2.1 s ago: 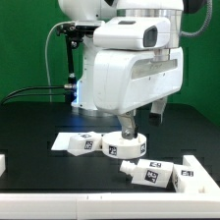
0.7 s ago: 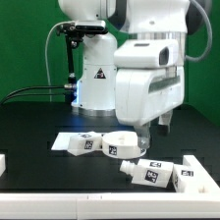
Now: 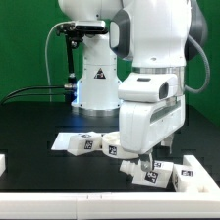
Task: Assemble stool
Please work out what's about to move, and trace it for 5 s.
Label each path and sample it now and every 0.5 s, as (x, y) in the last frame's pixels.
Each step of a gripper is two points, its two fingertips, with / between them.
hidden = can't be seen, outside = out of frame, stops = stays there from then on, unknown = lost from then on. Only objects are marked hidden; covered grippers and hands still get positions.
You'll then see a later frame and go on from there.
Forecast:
white stool leg: (149, 173) (149, 173) (148, 173) (130, 160) (110, 154) (68, 145) (59, 143) (45, 145) (45, 146) (42, 149) (41, 150)
gripper: (150, 169)/(164, 157) (145, 184)/(159, 171) (149, 180)/(155, 174) (111, 164)/(121, 158) (105, 162)/(116, 156) (59, 151)/(74, 147) (44, 149)/(60, 146) (35, 150)/(51, 148) (29, 151)/(45, 149) (28, 154)/(48, 152) (43, 149)/(77, 145)

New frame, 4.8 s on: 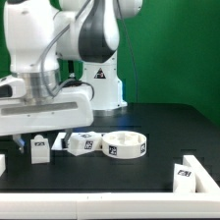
white stool leg: (184, 181) (184, 181) (184, 181) (184, 181) (184, 181) (184, 181) (184, 181) (181, 181) (168, 180) (165, 172) (166, 159)
gripper: (27, 152)/(59, 148) (77, 153)/(115, 151) (95, 158)/(133, 155) (119, 161)/(159, 160) (139, 169)/(180, 168) (146, 173)/(186, 173) (157, 176)/(198, 176) (150, 180)/(190, 180) (148, 180)/(180, 180) (155, 175)/(174, 175) (157, 148)/(176, 148)

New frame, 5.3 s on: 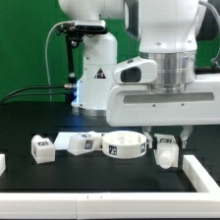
white stool leg: (166, 151) (170, 144) (169, 143) (172, 142) (174, 146) (175, 148) stops
gripper: (158, 148)/(176, 148) (162, 142)/(179, 142) (162, 141)/(179, 140) (165, 139)/(180, 139) (169, 145)/(184, 145) (164, 144)/(190, 144) (142, 134)/(174, 132) (143, 140)/(175, 138) (116, 137)/(145, 131) (114, 139)/(142, 133) (101, 142)/(124, 134)

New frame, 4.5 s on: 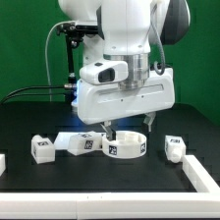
round white stool seat: (124, 145) (124, 145) (124, 145) (124, 145) (122, 146) (138, 143) (151, 142) (152, 146) (155, 150) (157, 168) (160, 175)
gripper: (114, 139)/(142, 133) (101, 142)/(124, 134) (99, 148)/(120, 138) (95, 158)/(115, 147) (102, 154)/(109, 150) (113, 150)/(114, 150) (128, 147)/(129, 146) (121, 149)/(122, 149) (127, 154)/(129, 154) (129, 172)/(131, 172) (131, 179)/(132, 179)

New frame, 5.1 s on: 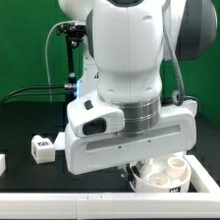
white stool leg: (175, 148) (175, 148) (175, 148) (175, 148) (175, 148) (175, 148) (175, 148) (175, 148) (173, 148) (169, 147) (162, 148)
round white stool seat: (160, 176) (165, 180) (170, 184) stops
gripper: (131, 179)/(132, 179) (141, 188)/(142, 188) (135, 190)/(147, 188) (124, 168)/(159, 162) (126, 162)/(163, 156) (146, 145)/(181, 142) (150, 145)/(184, 143) (162, 139)/(194, 138) (165, 149)/(196, 148) (171, 152)/(188, 151) (157, 152)/(169, 147)

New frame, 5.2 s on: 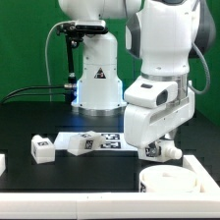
white stool leg: (158, 150) (153, 150) (147, 150) (143, 150) (138, 151) (137, 152) stops
gripper: (158, 154)/(166, 149) (158, 155)/(160, 149) (152, 153)/(147, 146) (154, 151)/(141, 147) (148, 151)/(133, 148) (149, 151)/(123, 147) (160, 137)/(135, 129) (160, 139)/(143, 131) (150, 139)/(155, 132) (146, 139)/(161, 133) (137, 137)/(167, 134)

